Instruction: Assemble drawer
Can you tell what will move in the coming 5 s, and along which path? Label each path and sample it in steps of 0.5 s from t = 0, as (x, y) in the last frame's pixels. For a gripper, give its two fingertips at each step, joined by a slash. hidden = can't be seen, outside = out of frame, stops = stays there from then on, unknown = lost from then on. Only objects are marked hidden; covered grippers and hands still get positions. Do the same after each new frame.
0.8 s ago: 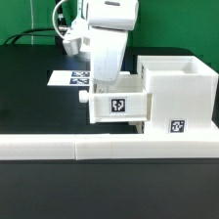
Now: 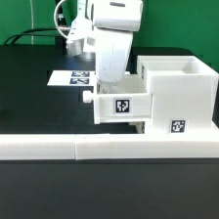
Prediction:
white drawer with knob: (121, 99) (122, 99) (123, 99) (125, 99) (126, 99) (126, 98) (124, 98) (119, 97) stops
white drawer housing: (178, 95) (177, 94) (177, 94) (178, 94) (178, 94) (177, 95) (173, 95) (166, 95) stops
small white drawer with knob: (170, 124) (169, 122) (169, 122) (169, 123) (170, 123) (169, 123) (165, 123) (158, 123) stops
gripper: (104, 93)/(103, 92) (103, 94)/(103, 93) (108, 94)/(108, 93) (110, 94)/(110, 93) (110, 94)/(109, 93) (108, 94)/(108, 93) (101, 92)/(101, 91) (102, 95)/(101, 90) (105, 92)/(102, 80) (97, 76)/(93, 65) (83, 76)/(81, 65)

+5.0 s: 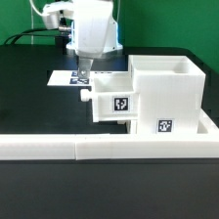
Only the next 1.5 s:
white drawer with knob: (119, 97) (119, 97) (128, 97) (142, 97)
white drawer housing: (166, 95) (166, 95) (170, 95) (176, 95)
small white drawer with knob: (158, 123) (158, 123) (162, 123) (167, 124)
gripper: (83, 76)/(81, 65) (57, 88)/(56, 74) (68, 95)/(70, 80) (91, 97)/(92, 82)

